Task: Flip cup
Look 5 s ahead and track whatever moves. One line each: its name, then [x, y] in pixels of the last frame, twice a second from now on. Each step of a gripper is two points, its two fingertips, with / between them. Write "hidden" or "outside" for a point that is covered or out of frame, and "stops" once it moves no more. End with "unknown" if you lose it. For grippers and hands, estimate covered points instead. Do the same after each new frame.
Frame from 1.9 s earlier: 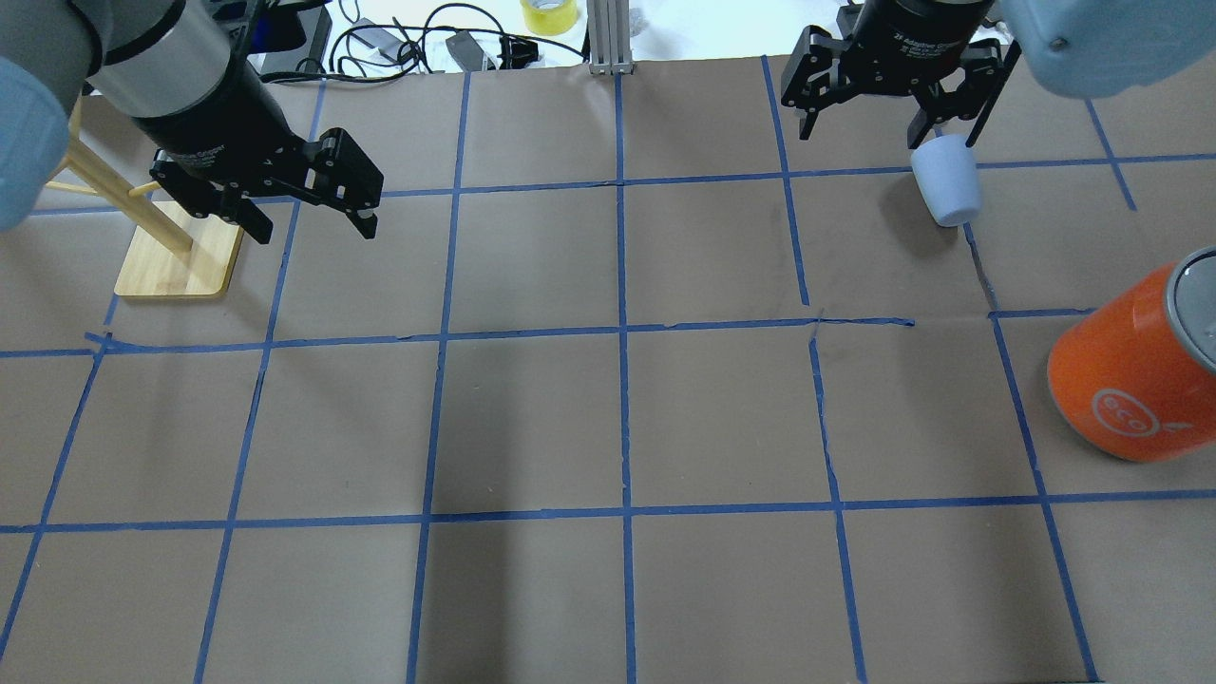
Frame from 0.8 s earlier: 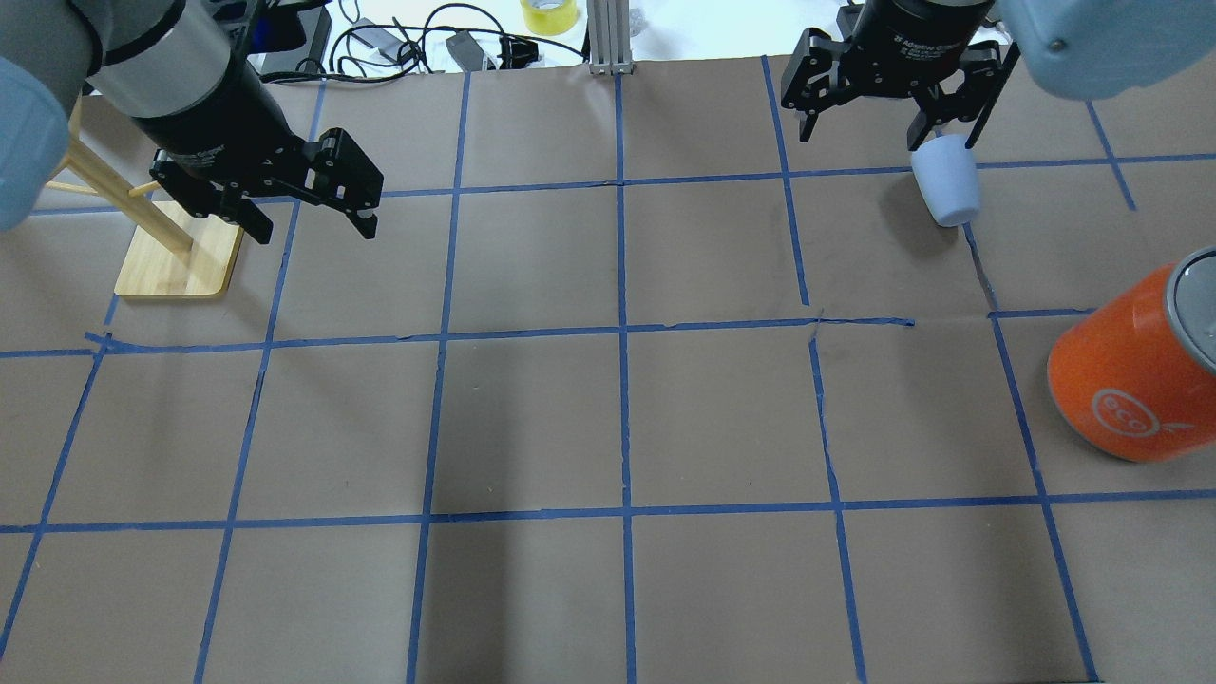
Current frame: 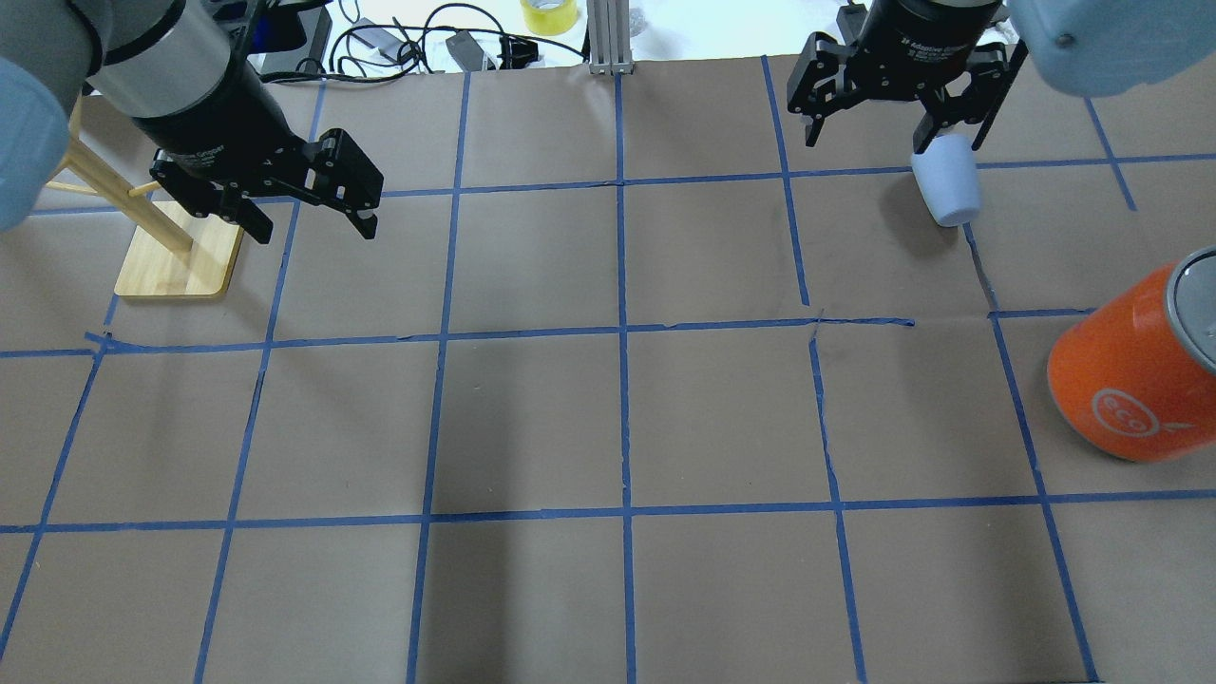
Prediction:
pale blue cup: [946, 181] [946, 181] [946, 181] [946, 181] [947, 181] [954, 178] [935, 161] [852, 134] [755, 154] [655, 189] [582, 219]
robot's right gripper: [815, 136]/[914, 143] [806, 156]/[894, 155] [857, 176]/[933, 179] [934, 178]/[1003, 178] [938, 188]/[1002, 186] [935, 188]/[991, 186] [926, 171]/[976, 168] [854, 149]/[897, 132] [706, 176]/[733, 138] [611, 218]/[619, 170] [596, 269]/[591, 221]

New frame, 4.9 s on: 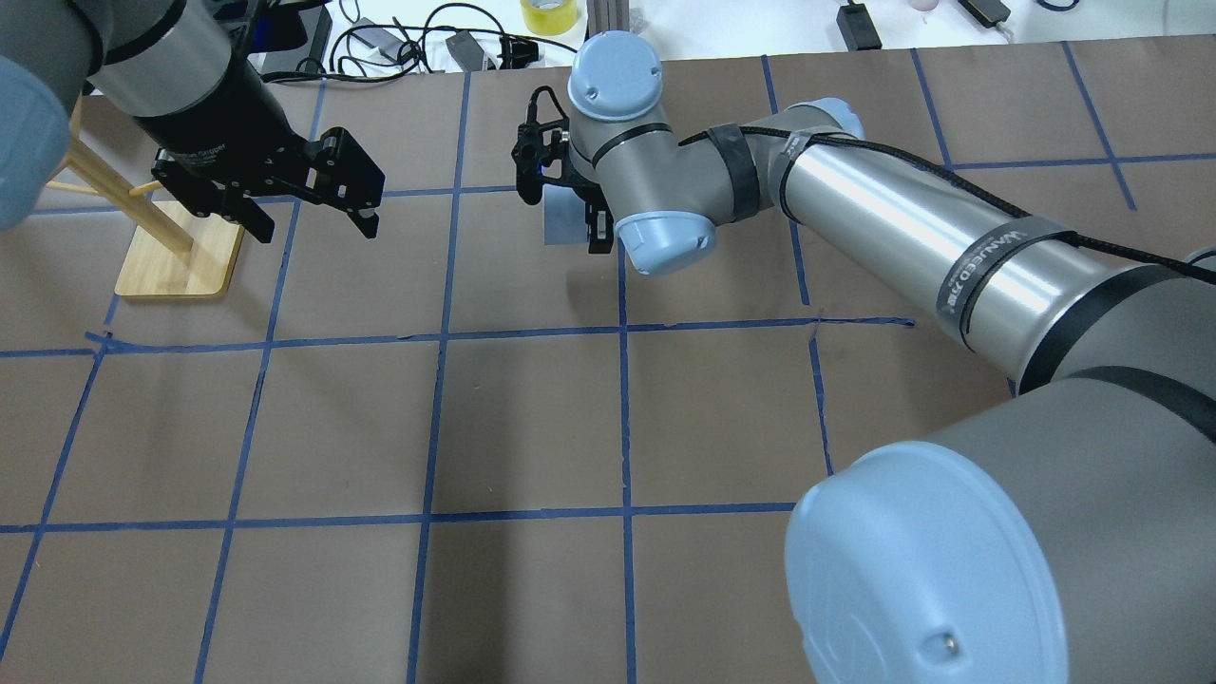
pale blue cup: [581, 215] [582, 232] [583, 250] [583, 264] [583, 264] [583, 264] [583, 264] [583, 264] [583, 263] [583, 262] [554, 242]
robot's left gripper: [276, 236]/[371, 229] [275, 235]/[370, 228] [275, 236]/[370, 230] [273, 227]/[367, 220] [374, 218]/[447, 195] [445, 236]/[503, 205] [498, 245]/[543, 202] [540, 255]/[580, 206] [553, 262]/[590, 213] [557, 254]/[585, 219] [574, 230]/[579, 225]
robot's right gripper: [597, 258]/[594, 209] [596, 282]/[589, 227] [600, 254]/[594, 188] [612, 202]/[623, 122] [707, 165]/[753, 89] [856, 148]/[931, 86] [859, 127]/[965, 111] [846, 145]/[956, 150] [842, 150]/[952, 155] [845, 138]/[953, 144] [852, 133]/[960, 140]

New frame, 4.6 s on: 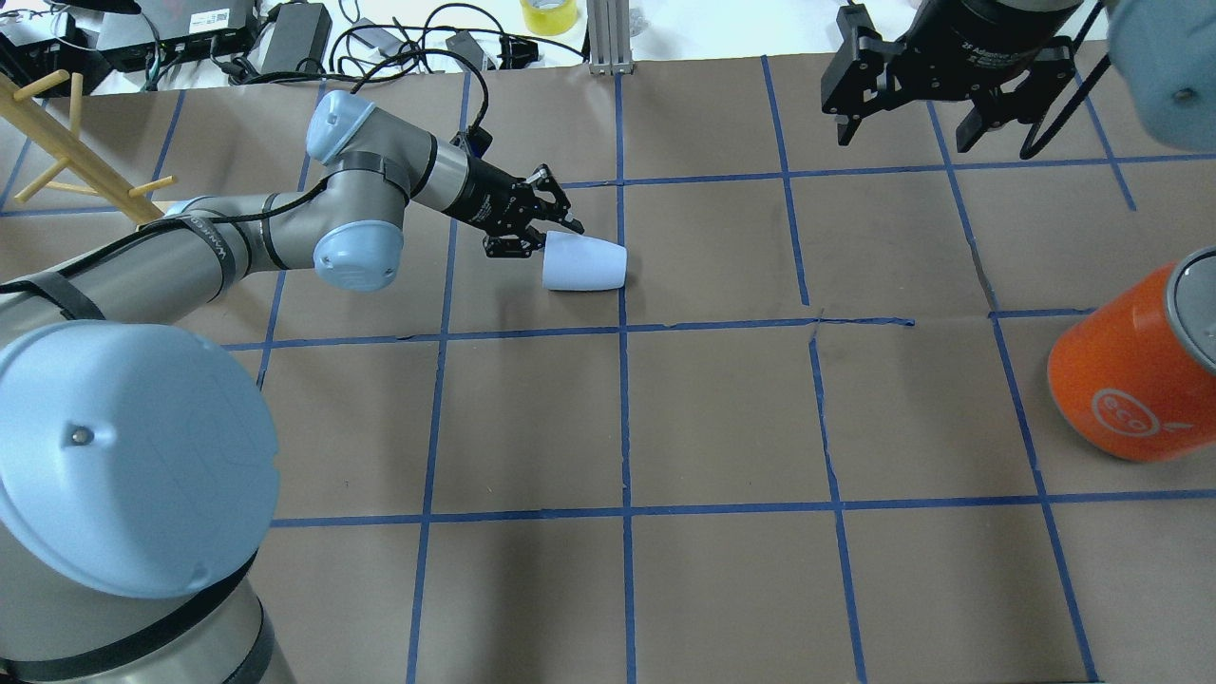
pale blue cup: [583, 262] [548, 238] [512, 214] [470, 200] [422, 199] [375, 197] [350, 200] [356, 209] stops
robot's left gripper: [562, 250]/[584, 223] [575, 227]/[579, 222] [540, 178]/[543, 175] [463, 179]/[467, 178] [404, 192]/[409, 192] [371, 187]/[376, 188] [372, 181]/[377, 182] [380, 192]/[385, 192] [366, 173]/[415, 175] [328, 176]/[400, 177] [292, 199]/[381, 200]

